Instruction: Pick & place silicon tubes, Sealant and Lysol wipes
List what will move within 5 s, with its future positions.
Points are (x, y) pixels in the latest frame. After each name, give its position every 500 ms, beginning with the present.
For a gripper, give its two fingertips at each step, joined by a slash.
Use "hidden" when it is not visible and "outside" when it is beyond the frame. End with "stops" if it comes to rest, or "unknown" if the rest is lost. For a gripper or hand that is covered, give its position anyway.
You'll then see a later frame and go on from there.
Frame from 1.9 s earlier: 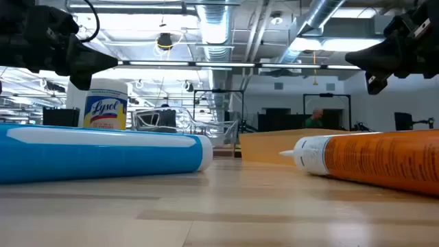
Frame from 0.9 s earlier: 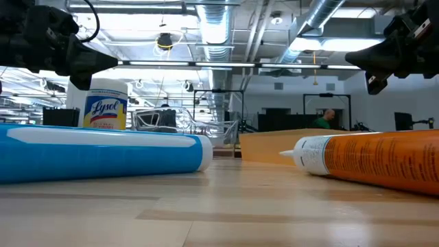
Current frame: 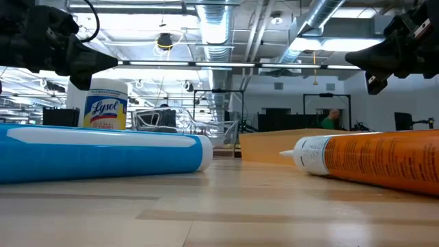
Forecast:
orange sealant tube with black text: (379, 160) (379, 160) (379, 160) (379, 160) (379, 160) (379, 160) (379, 160) (375, 158) (351, 67) (311, 69) (310, 102)
robot's right gripper: (345, 59)/(345, 59) (345, 59)/(345, 59) (344, 37)/(344, 37) outside (351, 40)/(351, 40) (357, 84)/(361, 94) (330, 133)/(356, 142) (343, 193)/(369, 187) (275, 79)/(293, 93) (281, 65)/(293, 70) (282, 103)/(292, 103)

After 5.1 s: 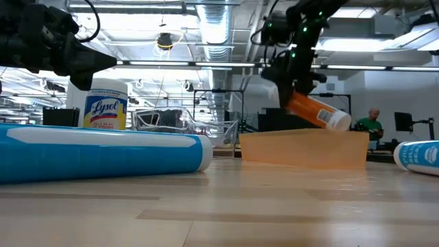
orange sealant tube with black text: (310, 109) (306, 130) (307, 132) (306, 135) (307, 143) stops
robot's right gripper: (282, 109)/(292, 108) (287, 135)/(296, 132) (291, 137)/(302, 133) (291, 138)/(302, 133) (290, 136)/(302, 131) (331, 68)/(344, 70) outside outside outside outside outside

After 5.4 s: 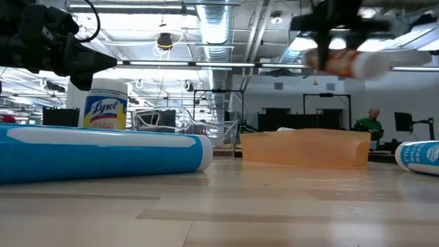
orange and white sealant tube: (346, 63) (311, 98) (290, 127) (298, 128) (302, 130) (305, 136) stops
robot's left gripper: (114, 64)/(114, 64) (114, 64)/(114, 64) (113, 63)/(113, 63) (112, 62)/(112, 62) (112, 62)/(112, 62) (112, 61)/(112, 61) (94, 37)/(94, 37) (113, 46)/(113, 46) (138, 88)/(138, 88) (111, 106)/(111, 106) (106, 107)/(106, 107)
robot's right gripper: (322, 70)/(338, 70) (283, 105)/(293, 104) (279, 135)/(288, 132) (289, 135)/(298, 130) (292, 140)/(302, 134) (289, 140)/(301, 133) (279, 74)/(291, 77) (290, 25)/(302, 35) (297, 21)/(307, 29) (307, 24)/(314, 30) (307, 24)/(314, 30)

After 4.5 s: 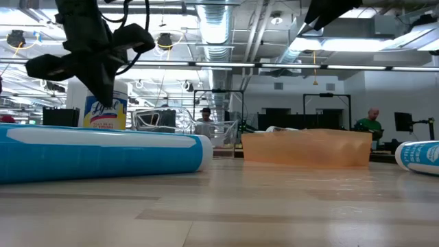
orange and white sealant tube: hidden hidden hidden hidden hidden hidden hidden hidden (81, 122) (134, 21) hidden
clear plastic bin: (184, 134) (184, 134) (184, 134) (184, 134) (184, 134) (184, 134) (184, 134) (184, 134) (184, 134) (201, 135) (201, 135)
robot's left gripper: (111, 106)/(111, 106) (106, 107)/(106, 107) (100, 110)/(102, 109) (94, 111)/(112, 107) (86, 113)/(120, 105) (71, 132)/(110, 130) (72, 161)/(112, 162) (69, 165)/(102, 167) (95, 141)/(119, 140) (147, 52)/(168, 41) (199, 0)/outside
robot's right gripper: (307, 24)/(314, 30) (307, 24)/(314, 30) (308, 25)/(315, 30) (308, 25)/(315, 30) (308, 25)/(315, 30) (308, 25)/(315, 30) (307, 24)/(314, 30) (306, 23)/(313, 30) (306, 23)/(313, 30) (301, 15)/(307, 26) outside/(271, 11)

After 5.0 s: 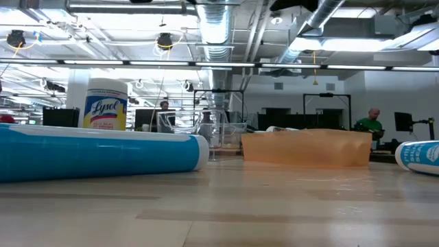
robot's left gripper: (199, 0)/outside outside outside outside outside outside outside outside outside outside outside
robot's right gripper: outside/(271, 11) outside outside outside outside/(246, 5) outside/(247, 6) outside/(242, 2) outside/(229, 4) outside outside outside

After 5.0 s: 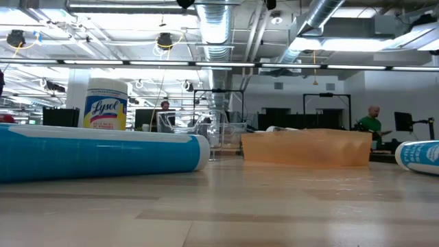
orange and white sealant tube: hidden hidden hidden (274, 70) (295, 113) (302, 126) (305, 127) (305, 128) (302, 133) (297, 139) (297, 139)
robot's left gripper: outside outside (228, 3)/outside (197, 33)/(213, 18) (145, 52)/(163, 51) (139, 51)/(157, 52) (139, 51)/(156, 52) (138, 53)/(156, 53) (138, 53)/(156, 53) (138, 53)/(155, 54) (139, 50)/(155, 49)
robot's right gripper: outside outside outside/(236, 5) (253, 49)/(263, 55) (260, 104)/(270, 103) (268, 118)/(279, 116) (272, 120)/(283, 118) (272, 120)/(283, 118) (270, 120)/(281, 119) (293, 90)/(306, 91) (390, 47)/(413, 50)

